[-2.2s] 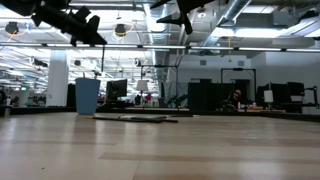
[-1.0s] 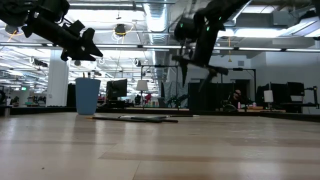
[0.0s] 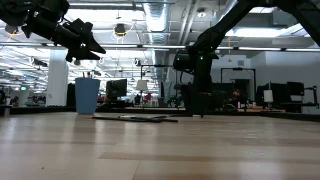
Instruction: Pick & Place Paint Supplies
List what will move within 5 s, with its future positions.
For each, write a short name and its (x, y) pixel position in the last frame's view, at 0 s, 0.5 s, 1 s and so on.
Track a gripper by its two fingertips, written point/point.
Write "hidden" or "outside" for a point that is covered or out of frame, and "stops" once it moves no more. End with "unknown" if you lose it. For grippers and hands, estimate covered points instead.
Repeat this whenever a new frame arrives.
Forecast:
black paintbrush with pale tip: (183, 116) (183, 116) (183, 116) (183, 116) (186, 116) (202, 117) (212, 118) (222, 118) (227, 118) (227, 118) (205, 104)
robot's left gripper: (101, 58)/(106, 53) (102, 58)/(107, 52) (103, 57)/(107, 51) (103, 57)/(108, 50) (103, 57)/(108, 50) (104, 57)/(108, 49) (104, 57)/(108, 49) (104, 57)/(108, 49) (104, 57)/(108, 49) (104, 57)/(108, 49) (107, 55)/(109, 44)
robot's right gripper: (188, 114)/(201, 118) (192, 115)/(204, 118) (175, 94)/(188, 98) (171, 100)/(182, 104) (175, 113)/(177, 114) (190, 119)/(190, 119) (207, 96)/(211, 96) (215, 112)/(227, 110) (221, 121)/(232, 120) (223, 121)/(224, 121) (206, 107)/(206, 107)

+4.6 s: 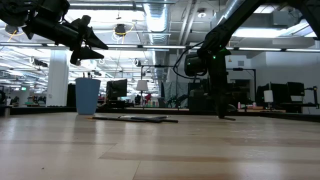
black paintbrush with pale tip: (226, 118) (200, 100) (164, 60) (151, 46) (140, 60) (123, 83) (106, 106) (100, 116) stops
robot's left gripper: (104, 57)/(108, 49) (108, 54)/(110, 42) (122, 40)/(121, 26) (131, 45)/(129, 31) (145, 43)/(144, 30) (151, 35)/(149, 21) (147, 47)/(146, 33) (119, 81)/(114, 76) (110, 99)/(101, 96) (111, 101)/(102, 101) (108, 111)/(98, 111)
robot's right gripper: (223, 121)/(223, 121) (198, 99)/(198, 99) (158, 52)/(158, 52) (151, 42)/(151, 42) (151, 41)/(151, 41) (150, 40)/(150, 40) (154, 47)/(154, 47) (162, 56)/(164, 59) (166, 56)/(169, 59) (171, 58)/(174, 61) (171, 58)/(174, 61)

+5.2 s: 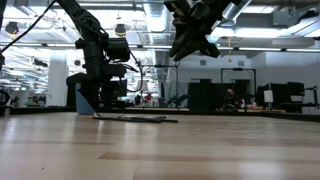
black paintbrush with pale tip: (100, 116) (99, 102) (98, 89) (98, 77) (99, 66) (98, 67) (91, 85) (89, 92) stops
robot's left gripper: (108, 112)/(99, 113) (99, 120)/(95, 121) (96, 113)/(96, 113) (124, 52)/(124, 52) (114, 27)/(114, 27) (106, 50)/(106, 50) (104, 59)/(106, 57) (113, 56)/(117, 52) (142, 72)/(146, 67) (156, 86)/(162, 82) (164, 103)/(171, 101)
robot's right gripper: (171, 58)/(174, 61) (171, 58)/(174, 61) (171, 58)/(174, 61) (169, 57)/(173, 60) (168, 55)/(171, 59) (168, 55)/(171, 58) (169, 56)/(172, 59) (178, 59)/(182, 62) (172, 5)/(173, 8) outside outside

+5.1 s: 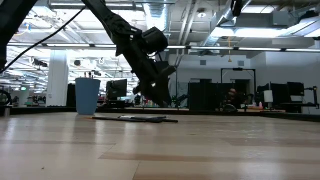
black paintbrush with white bristles: (158, 118) (158, 118) (152, 117) (163, 99) (161, 111) (157, 114) stops
robot's left gripper: (163, 106)/(170, 104) (162, 117)/(168, 116) (164, 118)/(164, 117) (173, 98)/(173, 98) (154, 45)/(154, 44) (143, 56)/(143, 55) (168, 80)/(171, 78) (168, 106)/(171, 105) (167, 93)/(170, 91) (151, 95)/(152, 94) (152, 94)/(154, 93)
robot's right gripper: outside outside outside outside outside (243, 8)/(243, 8) (238, 17)/(238, 17) (236, 21)/(236, 21) (236, 21)/(236, 21) (235, 25)/(235, 25) (234, 29)/(234, 29)

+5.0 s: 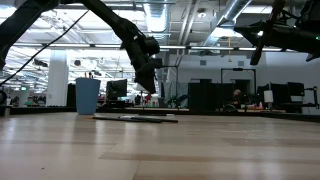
black paintbrush with white bristles: (157, 114) (157, 114) (157, 114) (157, 114) (156, 115) (161, 116) (166, 116) (166, 116) (167, 116) (166, 116) (161, 116)
robot's left gripper: (152, 94)/(154, 93) (154, 72)/(156, 72) (150, 103)/(152, 102) (148, 114)/(152, 113) (145, 117)/(146, 117) (147, 113)/(148, 113) (166, 104)/(173, 100) (166, 111)/(171, 110) (160, 114)/(167, 112) (161, 117)/(167, 116) (158, 118)/(158, 118)

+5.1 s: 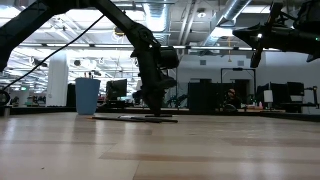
black paintbrush with white bristles: (160, 116) (158, 87) (111, 60) (99, 71) (88, 82) (87, 92) stops
robot's left gripper: (157, 116)/(157, 116) (158, 88)/(158, 88) (113, 60)/(113, 60) (94, 70)/(94, 70) (90, 80)/(90, 80) (90, 79)/(94, 78) (111, 52)/(114, 47) (111, 29)/(112, 24) outside outside outside
robot's right gripper: (232, 33)/(232, 33) (232, 33)/(232, 33) (232, 33)/(232, 33) (232, 34)/(232, 34) (232, 34)/(232, 34) (232, 34)/(232, 34) (232, 34)/(232, 34) (200, 45)/(201, 45) (150, 61)/(153, 65) (144, 97)/(148, 98) (142, 105)/(146, 106)

